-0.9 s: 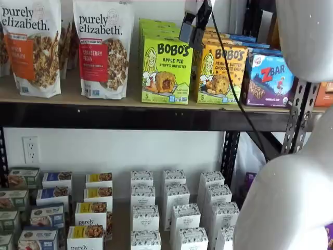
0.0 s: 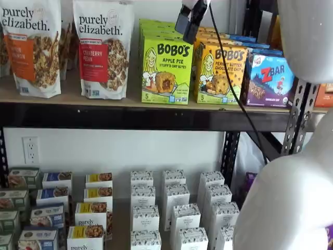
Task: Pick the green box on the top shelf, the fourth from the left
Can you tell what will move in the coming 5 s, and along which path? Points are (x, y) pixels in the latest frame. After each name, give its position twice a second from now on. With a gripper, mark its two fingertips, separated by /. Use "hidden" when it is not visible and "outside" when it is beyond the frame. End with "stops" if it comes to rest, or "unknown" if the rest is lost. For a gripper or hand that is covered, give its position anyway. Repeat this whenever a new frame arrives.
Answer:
robot gripper: (188, 42)/(180, 31) (184, 42)/(177, 31) (182, 44)/(175, 31) (181, 48)/(175, 35) (181, 53)/(175, 40) (180, 58)/(175, 44) (180, 61)/(175, 47) (179, 64)/(175, 50) (178, 64)/(175, 53) stops

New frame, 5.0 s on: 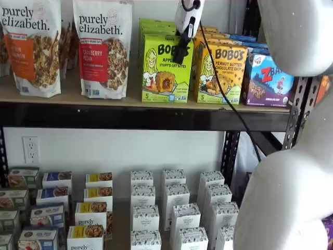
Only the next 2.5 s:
green Bobo's apple pie box: (166, 69) (167, 68) (168, 67) (172, 67) (181, 72) (187, 79)
robot gripper: (177, 63)/(175, 54) (178, 62)/(176, 54) (179, 60)/(177, 51) (184, 58)/(181, 50) (193, 63)/(189, 54) (199, 70)/(195, 61)

